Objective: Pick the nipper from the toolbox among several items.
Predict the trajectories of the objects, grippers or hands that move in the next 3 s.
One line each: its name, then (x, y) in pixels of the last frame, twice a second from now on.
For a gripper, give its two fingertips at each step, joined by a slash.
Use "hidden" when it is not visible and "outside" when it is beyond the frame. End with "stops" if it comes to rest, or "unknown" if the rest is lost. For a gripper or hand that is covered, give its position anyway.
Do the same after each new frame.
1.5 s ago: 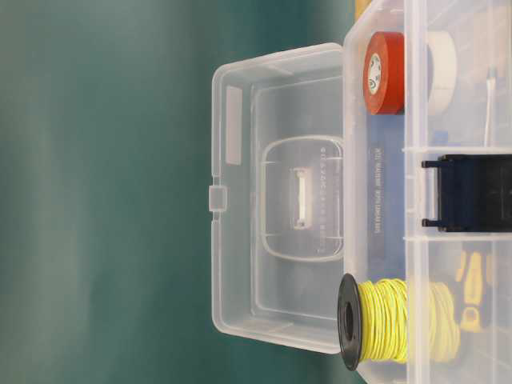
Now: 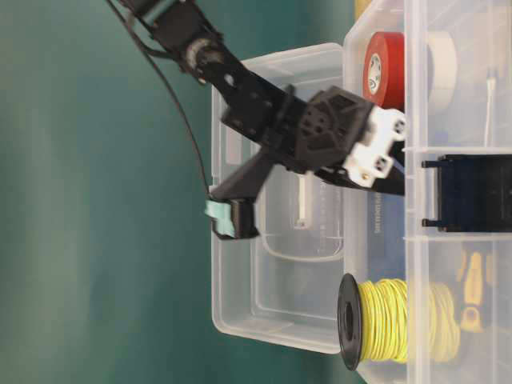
blue-handled nipper: (444, 206) (368, 189) (291, 172) (229, 158) hidden hidden hidden
black robot gripper: (448, 203)/(438, 190) (371, 188)/(362, 174) (294, 174)/(286, 159) (230, 162)/(224, 146) outside outside (216, 78)/(237, 46)

